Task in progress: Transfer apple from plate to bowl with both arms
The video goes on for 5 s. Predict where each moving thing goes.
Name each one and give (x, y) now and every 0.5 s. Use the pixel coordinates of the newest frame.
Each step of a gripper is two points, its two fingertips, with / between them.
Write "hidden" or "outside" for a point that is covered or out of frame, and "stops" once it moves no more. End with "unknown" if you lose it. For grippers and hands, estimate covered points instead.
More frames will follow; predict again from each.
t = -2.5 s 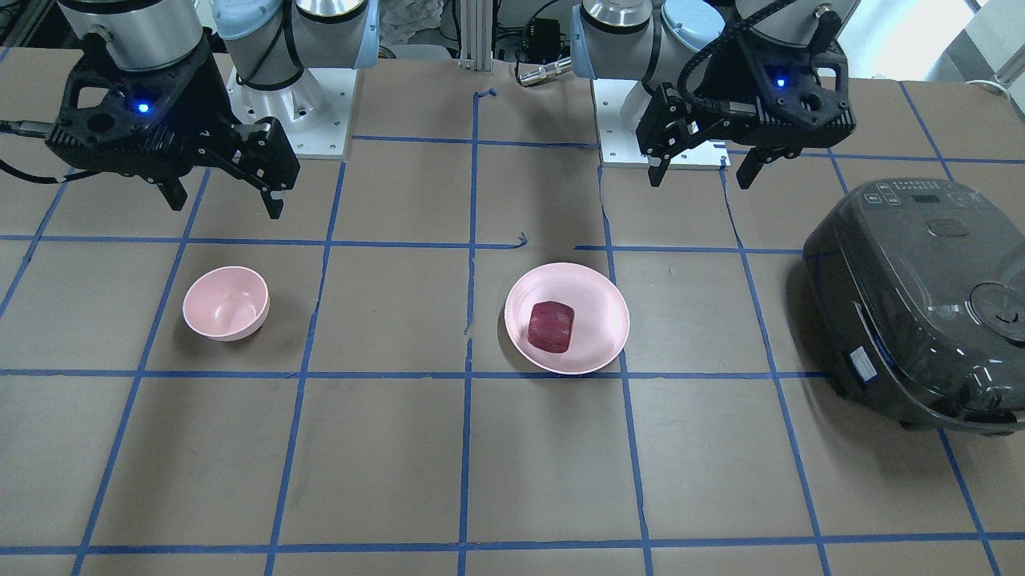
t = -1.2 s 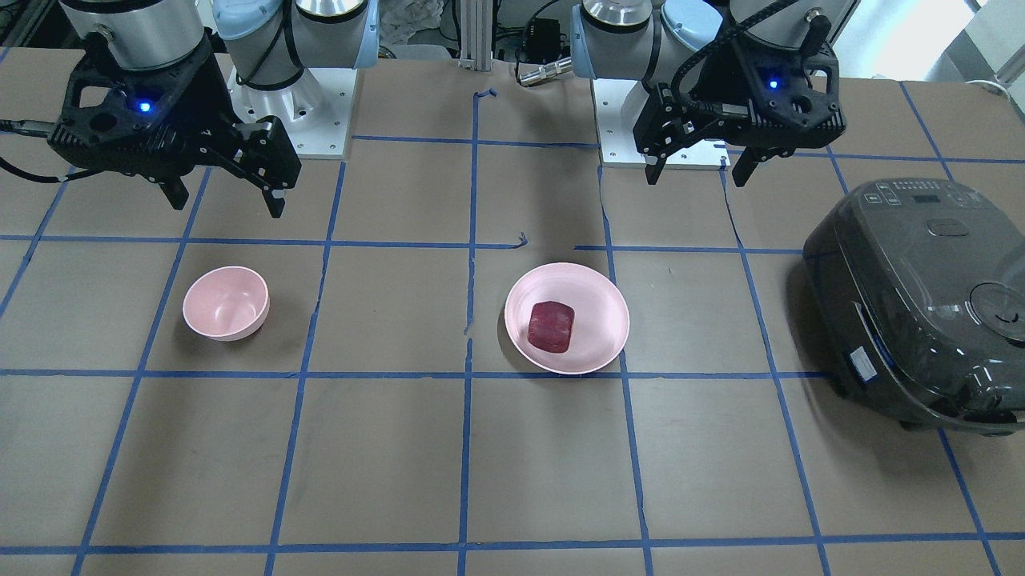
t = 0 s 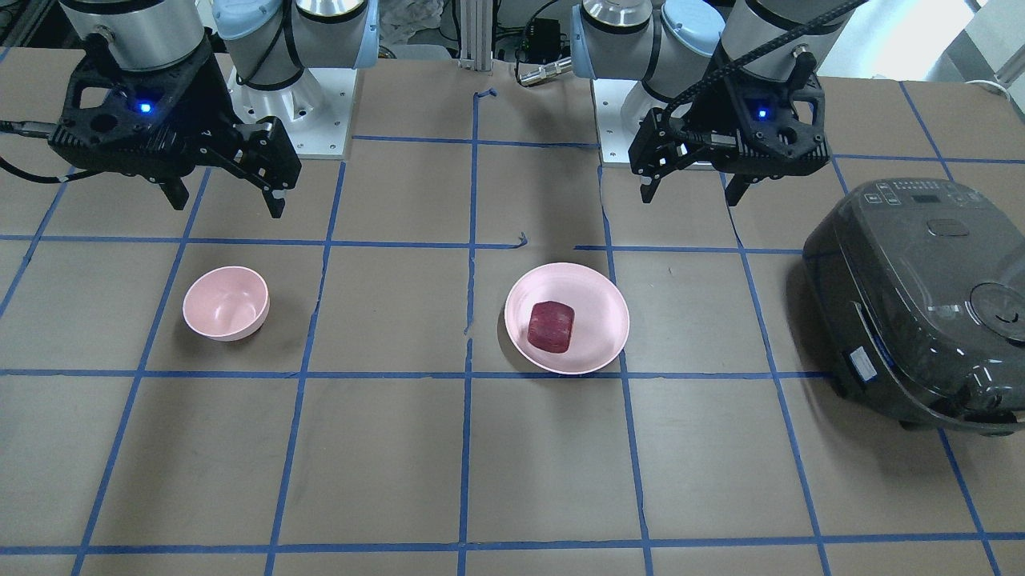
robot's left gripper: (725, 200)/(649, 199) (686, 217)/(615, 213) (648, 254)/(581, 254) (622, 292)/(561, 291) (602, 304)/(542, 301) (593, 306)/(535, 303) (590, 309)/(535, 306) (585, 320)/(531, 317) (580, 330)/(528, 327) (572, 331)/(527, 328) (569, 329)/(528, 326)
robot's right gripper: (275, 210)/(187, 202) (275, 209)/(186, 202) (275, 209)/(186, 202) (274, 209)/(185, 201) (273, 208)/(184, 200) (273, 207)/(184, 199) (273, 206)/(184, 199) (273, 206)/(184, 199) (273, 207)/(185, 199) (254, 221)/(167, 215) (185, 264)/(111, 265)

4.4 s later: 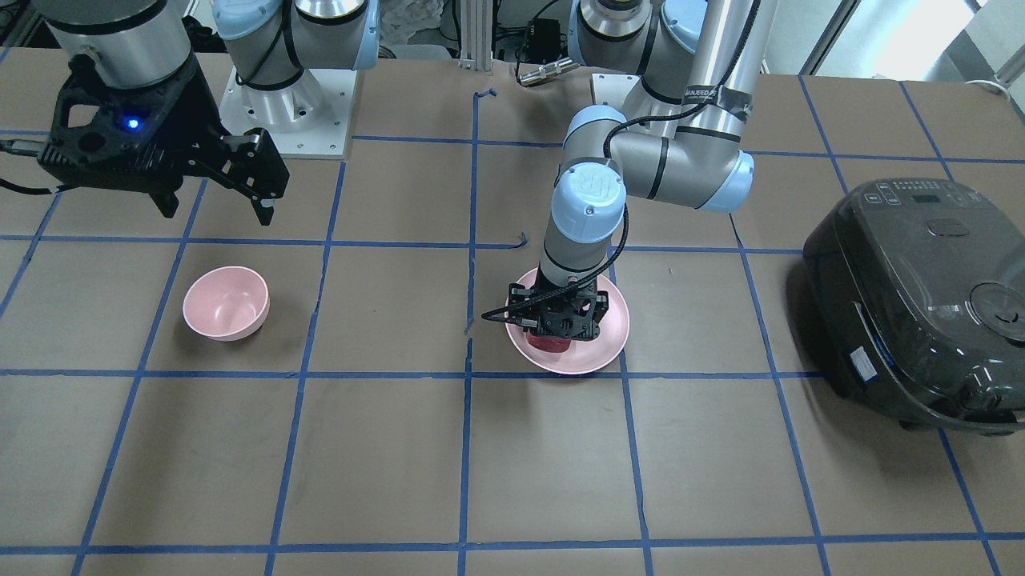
dark red apple: (551, 326) (551, 326) (552, 325) (554, 324) (555, 325) (554, 327) (548, 327) (525, 325) (465, 314) (406, 304) (379, 301)
small pink bowl: (226, 302) (226, 302) (226, 302) (226, 302) (245, 309) (282, 314) (343, 311) (383, 309) stops
robot's left gripper: (574, 330)/(527, 327) (569, 330)/(528, 326) (571, 328)/(528, 324) (576, 326)/(532, 323) (576, 327)/(532, 324) (577, 329)/(532, 326) (576, 330)/(531, 326) (550, 329)/(506, 324) (477, 306)/(430, 304) (411, 296)/(365, 298) (395, 301)/(351, 305)
robot's right gripper: (262, 218)/(174, 210) (187, 260)/(111, 261) (202, 289)/(142, 290) (214, 302)/(188, 303) (197, 306)/(195, 306) (260, 316)/(258, 316) (345, 308)/(343, 308) (355, 317)/(318, 319) (304, 303)/(234, 302) (260, 215)/(174, 212) (255, 203)/(167, 200)

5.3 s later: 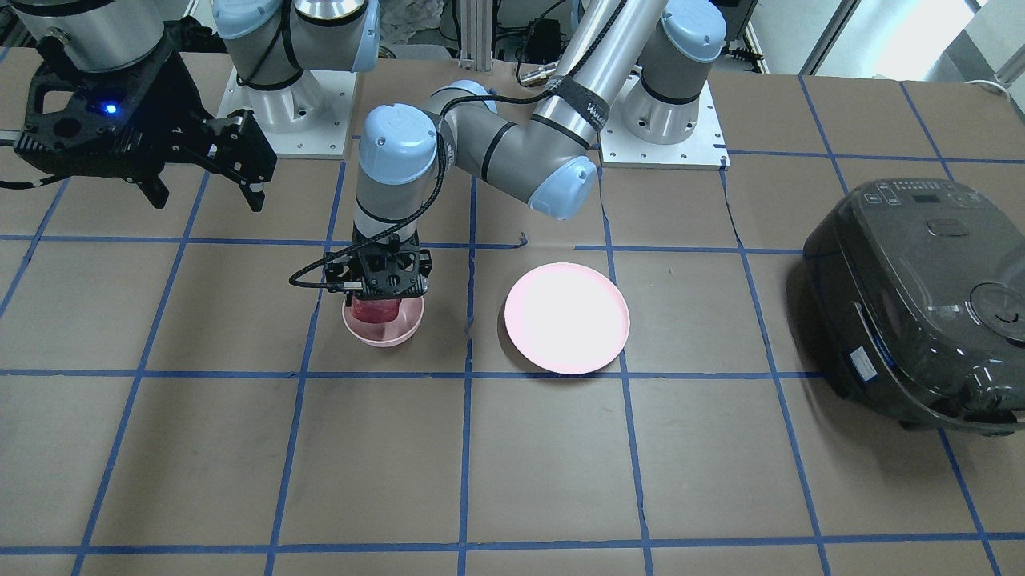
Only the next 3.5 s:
robot's left gripper: (401, 302)/(356, 306) (419, 299)/(362, 303) (473, 305)/(411, 308) (568, 289)/(499, 284) (657, 260)/(581, 259) (714, 227)/(633, 232) (729, 220)/(646, 221) (730, 219)/(647, 220)

